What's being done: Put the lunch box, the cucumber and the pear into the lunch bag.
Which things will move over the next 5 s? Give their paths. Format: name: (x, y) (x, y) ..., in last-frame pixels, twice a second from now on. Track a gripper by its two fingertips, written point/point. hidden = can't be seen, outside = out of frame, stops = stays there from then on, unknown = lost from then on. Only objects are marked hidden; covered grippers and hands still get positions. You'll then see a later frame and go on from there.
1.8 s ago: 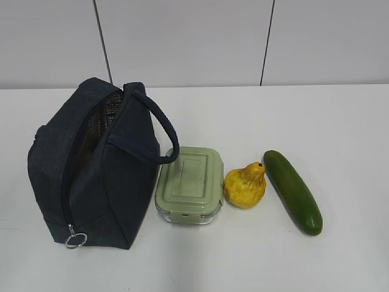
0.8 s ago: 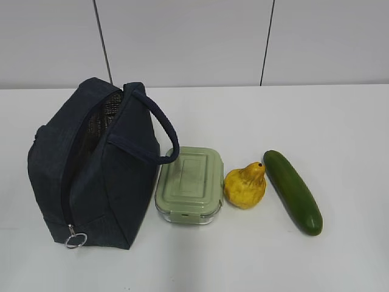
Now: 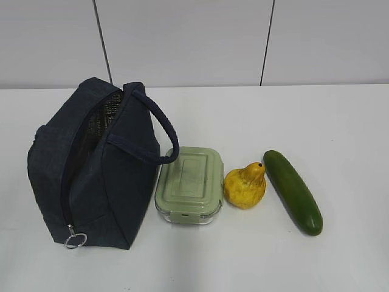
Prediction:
green cucumber: (294, 192) (294, 192) (294, 192) (294, 192) (294, 192) (294, 192) (294, 192) (293, 192) (293, 192) (290, 186) (283, 169)
robot's left gripper: outside outside outside (17, 117)/(29, 117) (37, 103)/(47, 103) (28, 119)/(41, 121) (28, 121)/(41, 123) (28, 118)/(41, 120) stops
robot's right gripper: outside outside (388, 209)/outside (352, 177)/(374, 174) (341, 160)/(358, 163) (328, 165)/(350, 169) (320, 171)/(342, 174) (301, 194)/(325, 187) (297, 216)/(321, 209) (290, 221)/(314, 215) (291, 196)/(309, 192)

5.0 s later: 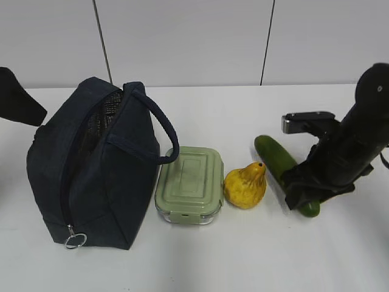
dark blue lunch bag: (95, 167) (95, 167) (95, 167) (94, 167) (94, 168) (91, 167) (87, 166) (86, 164) stops
green cucumber: (287, 175) (244, 95) (112, 64) (103, 57) (95, 49) (96, 84) (101, 131) (116, 151) (120, 149) (113, 148) (112, 157)
robot's left gripper: (29, 116)/(42, 118) (25, 125)/(38, 127) (24, 124)/(37, 127) (31, 137)/(43, 138) (48, 153)/(50, 153) (39, 137)/(40, 137) (39, 137)/(39, 137) (41, 135)/(41, 135) (46, 137)/(46, 137) stops
robot's right gripper: (292, 204)/(309, 200) (250, 130)/(267, 127) (110, 105)/(133, 107) (88, 106)/(113, 108) (85, 96)/(110, 100) (71, 102)/(97, 108) (81, 160)/(106, 162) (117, 194)/(139, 191) (110, 179)/(132, 176) (95, 166)/(130, 158) (128, 128)/(160, 115)

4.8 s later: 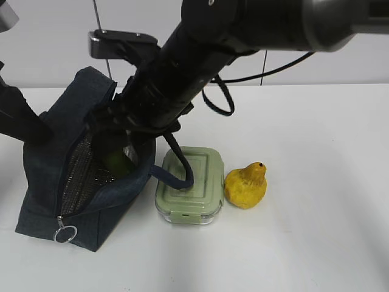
green cucumber: (112, 156) (111, 158) (111, 158) (111, 158) (111, 158) (111, 158) (111, 158) hidden (102, 161) stops
yellow pear: (245, 186) (245, 186) (245, 186) (245, 186) (247, 164) (179, 143) (97, 126) (112, 149) (77, 193) stops
robot's right gripper: (96, 151)/(132, 140) (196, 129)/(222, 115) (238, 158)/(262, 150) (240, 179)/(264, 171) (254, 170)/(261, 167) (202, 75)/(209, 74) (121, 122)/(129, 118) (126, 141)/(139, 134) (146, 109)/(176, 105) (211, 140)/(237, 151) (204, 174)/(228, 186)

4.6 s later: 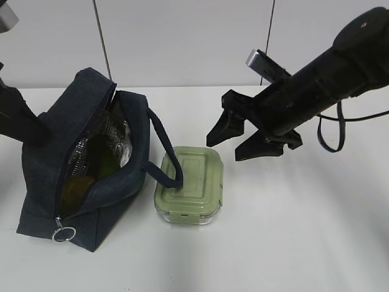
green-lidded lunch box: (190, 185) (189, 185) (188, 185) (187, 185) (184, 185) (185, 174) (204, 120) (158, 89) (144, 127) (129, 149) (114, 153)
robot's right gripper: (208, 143)/(232, 155) (203, 175)/(226, 188) (199, 179)/(220, 193) (198, 180)/(219, 191) (195, 187)/(215, 198) (195, 188)/(208, 196) (229, 126)/(241, 133) (161, 87)/(176, 96) (149, 143)/(166, 147) (119, 129)/(138, 134) (81, 148)/(107, 150)

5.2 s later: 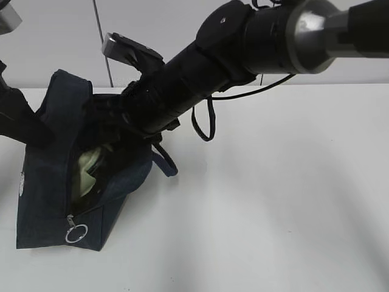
dark blue lunch bag: (81, 162) (83, 162) (85, 162) (90, 162) (110, 158) (130, 155) (140, 155) (150, 155) (159, 156) stops
green-lidded lunch box: (106, 156) (107, 157) (109, 158) (115, 157) (131, 152) (148, 148) (157, 146) (165, 144) (173, 142) stops
yellow pear: hidden hidden hidden hidden hidden (126, 184) (131, 182) (136, 179) (141, 177) stops
robot's left gripper: (48, 140)/(48, 140) (49, 140)/(50, 140) (49, 140)/(50, 140) (49, 140)/(50, 140) (52, 138)/(52, 138) (70, 143)/(70, 143) (100, 128)/(101, 128) (106, 118)/(108, 118) (86, 84)/(103, 85) (46, 78)/(66, 85) (34, 100)/(54, 110)
robot's right gripper: (79, 145)/(109, 145) (128, 103)/(154, 103) (143, 141)/(166, 138) (157, 141)/(158, 141) (168, 125)/(168, 125) (189, 115)/(189, 115) (202, 118)/(203, 118) (206, 121)/(212, 119) (197, 80)/(224, 75) (223, 121)/(251, 107) (211, 179)/(239, 154)

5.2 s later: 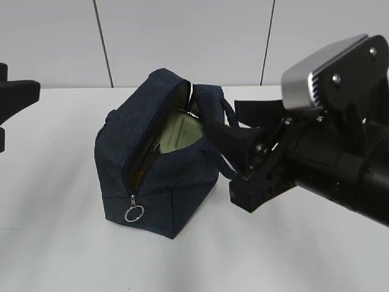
robot's left gripper: (13, 78)/(35, 89) (12, 75)/(33, 83) (21, 117)/(42, 127) (22, 118)/(42, 128) stops
robot's right gripper: (209, 135)/(235, 115) (201, 158)/(219, 142) (165, 251)/(179, 229) (133, 258)/(155, 229) (126, 245)/(148, 220) (125, 244)/(147, 221) (124, 238)/(147, 216) (117, 231)/(141, 210) (124, 235)/(143, 215) (126, 235)/(146, 216) (129, 231)/(144, 216)

